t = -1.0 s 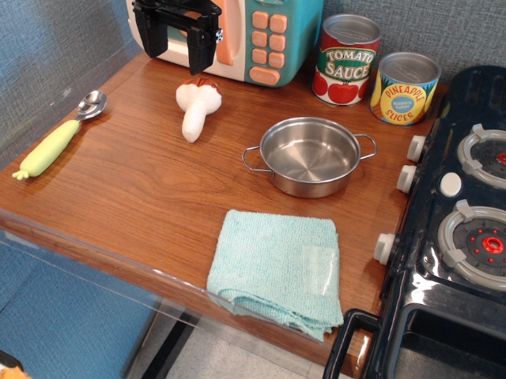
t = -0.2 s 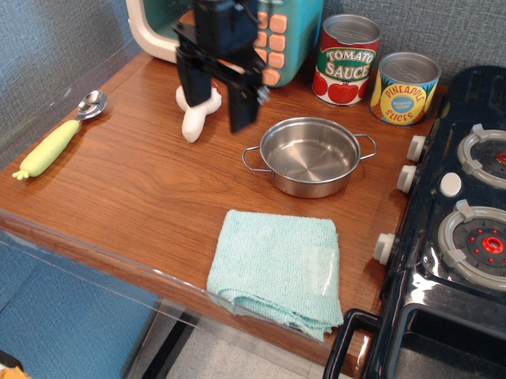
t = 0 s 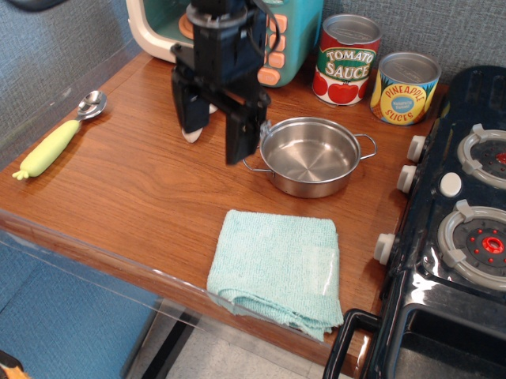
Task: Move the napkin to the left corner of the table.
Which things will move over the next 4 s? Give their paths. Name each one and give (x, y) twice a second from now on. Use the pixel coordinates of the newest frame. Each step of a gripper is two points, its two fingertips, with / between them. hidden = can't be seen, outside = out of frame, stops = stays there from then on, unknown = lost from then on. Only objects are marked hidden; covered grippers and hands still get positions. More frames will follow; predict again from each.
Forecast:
light blue folded napkin: (277, 268) (277, 268) (277, 268) (244, 241) (195, 197) (122, 163) (110, 158) (105, 171) (104, 197)
white and brown toy mushroom: (198, 106) (198, 106) (198, 106) (198, 105) (198, 104) (187, 100) stops
black robot gripper: (192, 132)/(236, 163) (224, 227)/(275, 269) (235, 251)/(287, 288) (201, 221)/(247, 252) (157, 174)/(197, 201) (86, 147)/(125, 167) (74, 144)/(111, 163) (70, 155)/(106, 176) (74, 153)/(112, 174)

